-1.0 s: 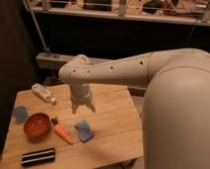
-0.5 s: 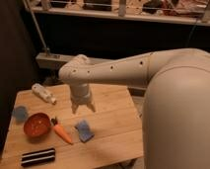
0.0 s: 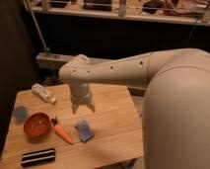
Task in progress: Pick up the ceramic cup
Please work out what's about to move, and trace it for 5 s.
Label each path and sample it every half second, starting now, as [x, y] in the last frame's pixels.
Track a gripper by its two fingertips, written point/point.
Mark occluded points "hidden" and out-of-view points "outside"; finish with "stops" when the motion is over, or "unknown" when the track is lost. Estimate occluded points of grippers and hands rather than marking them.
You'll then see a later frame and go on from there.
robot's right gripper: [73, 111]/[94, 109] [73, 111]/[94, 108] [73, 111]/[94, 108] [73, 111]/[94, 109] [68, 109]/[89, 106] [43, 107]/[63, 99] [27, 107]/[47, 99] [20, 109]/[39, 100] [13, 113]/[33, 102] [11, 114]/[30, 104] [20, 113]/[31, 106]

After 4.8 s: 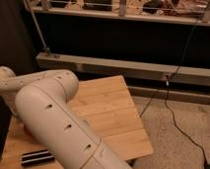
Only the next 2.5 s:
blue ceramic cup: [22, 114] [23, 114] [18, 107] [20, 99] [33, 95] [42, 93]
robot's right gripper: [14, 114]/[31, 104] [28, 112]/[32, 109] [20, 103]/[21, 102] [27, 95]/[28, 95] [41, 92]/[42, 92] [49, 91]/[51, 91]

